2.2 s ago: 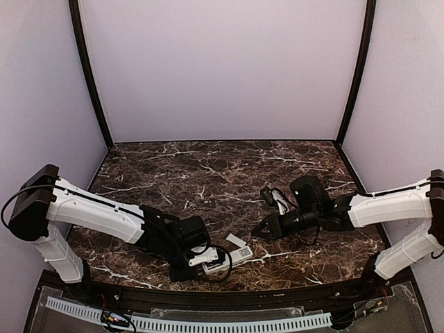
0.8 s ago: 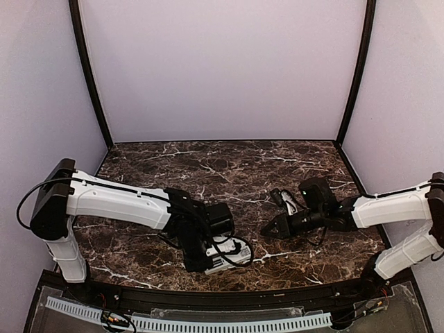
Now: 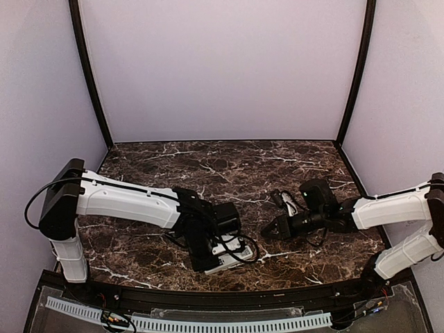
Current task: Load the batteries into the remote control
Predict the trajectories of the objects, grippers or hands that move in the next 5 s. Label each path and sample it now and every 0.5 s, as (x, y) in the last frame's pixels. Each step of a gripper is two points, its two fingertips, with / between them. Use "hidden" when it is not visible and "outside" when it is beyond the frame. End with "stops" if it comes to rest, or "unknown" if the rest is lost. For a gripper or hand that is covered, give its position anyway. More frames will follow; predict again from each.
robot's left gripper: (208, 267)/(209, 269) (208, 265)/(210, 270) (208, 257)/(213, 269) (195, 253)/(200, 265) (201, 256)/(205, 266) (200, 259)/(204, 269) (201, 262)/(205, 272) (200, 260)/(205, 272) (199, 257)/(203, 269) (199, 260)/(203, 271) (202, 260)/(206, 271)
robot's right gripper: (262, 233)/(266, 233) (262, 234)/(266, 233) (262, 234)/(266, 233) (257, 240)/(261, 239) (252, 244)/(256, 243) (248, 246)/(252, 246) stops

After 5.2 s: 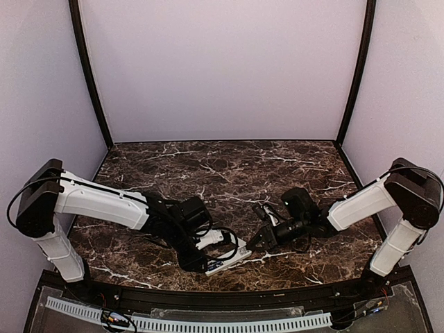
robot's left gripper: (202, 260)/(206, 271) (203, 261)/(207, 272) (203, 256)/(205, 268) (208, 252)/(204, 264) (209, 255)/(204, 267) (209, 257)/(204, 269) (211, 264)/(207, 273) (216, 268)/(212, 277) (219, 269)/(216, 276) (221, 270)/(219, 276) (221, 272)/(220, 275)
robot's right gripper: (246, 248)/(250, 248) (246, 248)/(250, 248) (246, 247)/(250, 247) (244, 247)/(248, 247) (248, 243)/(253, 242) (245, 255)/(250, 254) (235, 245)/(240, 244) (235, 236)/(240, 235) stops

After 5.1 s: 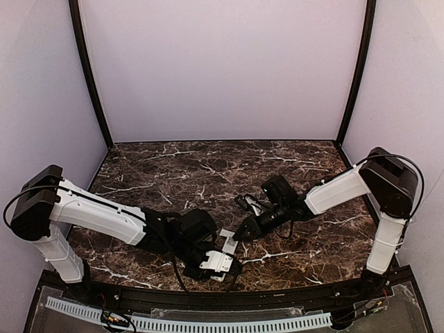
robot's left gripper: (222, 272)/(220, 275) (223, 270)/(221, 275) (224, 273)/(223, 274) (223, 274)/(223, 274) (225, 265)/(222, 273) (224, 218)/(224, 247) (218, 209)/(215, 229) (226, 223)/(220, 238) (228, 227)/(223, 239) (228, 227)/(226, 233) (226, 220)/(225, 227)
robot's right gripper: (234, 239)/(238, 238) (232, 242)/(236, 241) (232, 242)/(236, 241) (232, 242)/(236, 241) (233, 242)/(237, 241) (239, 216)/(244, 216) (250, 216)/(256, 214) (256, 219)/(261, 218) (258, 221)/(263, 220) stops

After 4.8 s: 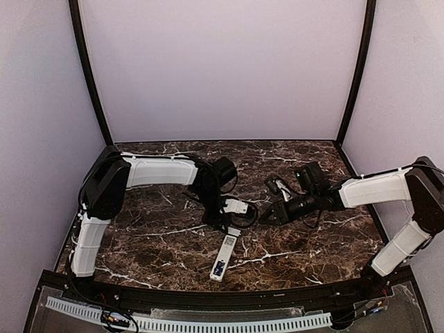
white battery cover: (231, 231) (230, 230) (230, 230) (230, 230) (229, 227) (217, 225) (206, 227) stops
blue and black battery: (219, 268) (219, 268) (219, 268) (219, 268) (219, 268) (219, 268) (219, 268) (214, 265) (207, 260) stops
robot's left gripper: (228, 226)/(226, 232) (222, 208)/(222, 217) (223, 210)/(224, 225) (231, 219)/(230, 233) (232, 224)/(231, 231) (205, 225)/(207, 231) (190, 216)/(198, 228) (180, 210)/(190, 221) (179, 212)/(187, 222) (193, 220)/(199, 231) (201, 223)/(205, 231)
robot's right gripper: (259, 221)/(264, 220) (262, 223)/(267, 222) (264, 245)/(268, 243) (265, 241)/(269, 239) (268, 240)/(271, 238) (265, 246)/(268, 244) (252, 275)/(256, 272) (221, 280)/(225, 276) (210, 265)/(214, 261) (234, 228)/(238, 224) (249, 226)/(254, 223)

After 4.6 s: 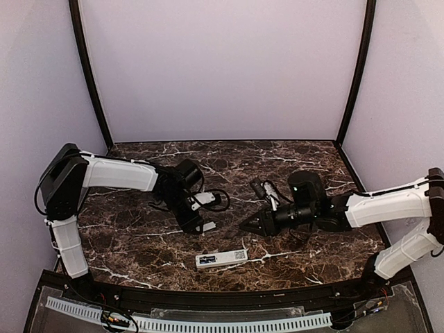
white battery cover: (205, 227) (205, 225) (207, 220) (221, 208) (226, 208) (205, 229) (200, 250) (203, 255) (206, 256) stops
robot's left gripper: (195, 222)/(201, 233) (201, 223)/(204, 230) (202, 223)/(204, 228) (214, 205)/(217, 210) (224, 208)/(227, 214) (198, 230)/(199, 236) (191, 249)/(192, 255) (196, 253)/(196, 260) (200, 254)/(200, 260) stops
robot's right gripper: (240, 227)/(244, 224) (250, 225)/(254, 223) (250, 227)/(255, 225) (247, 216)/(252, 216) (244, 207)/(249, 207) (249, 211)/(254, 210) (251, 222)/(257, 221) (252, 226)/(258, 226) stops

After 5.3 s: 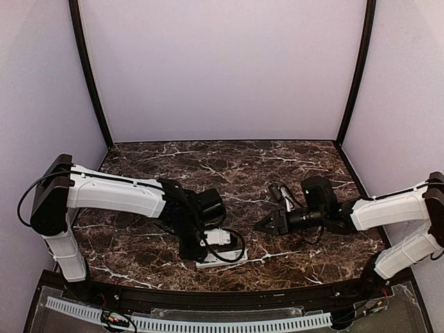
robot's left gripper: (201, 254)/(202, 262) (201, 256)/(201, 264) (202, 253)/(202, 265) (203, 249)/(204, 264) (202, 246)/(204, 266) (200, 250)/(202, 266) (202, 253)/(203, 268) (201, 255)/(202, 269) (201, 256)/(201, 267) (200, 251)/(201, 266) (192, 225)/(201, 254)

